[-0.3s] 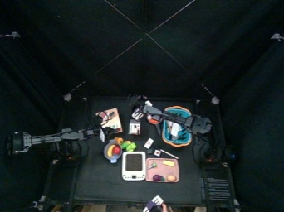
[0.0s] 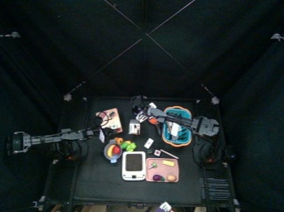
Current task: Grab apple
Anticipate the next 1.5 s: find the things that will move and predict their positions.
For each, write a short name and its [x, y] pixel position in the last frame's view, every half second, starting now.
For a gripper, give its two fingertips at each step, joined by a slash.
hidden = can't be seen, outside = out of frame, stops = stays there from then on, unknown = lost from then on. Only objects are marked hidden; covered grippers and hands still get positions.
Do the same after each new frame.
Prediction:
robot's left gripper: [117, 136]/[117, 138] [113, 150]/[111, 159] [116, 146]/[115, 155] [117, 145]/[117, 155]
robot's right gripper: [141, 120]/[148, 113] [145, 143]/[146, 133] [146, 153]/[144, 142] [145, 152]/[144, 142]

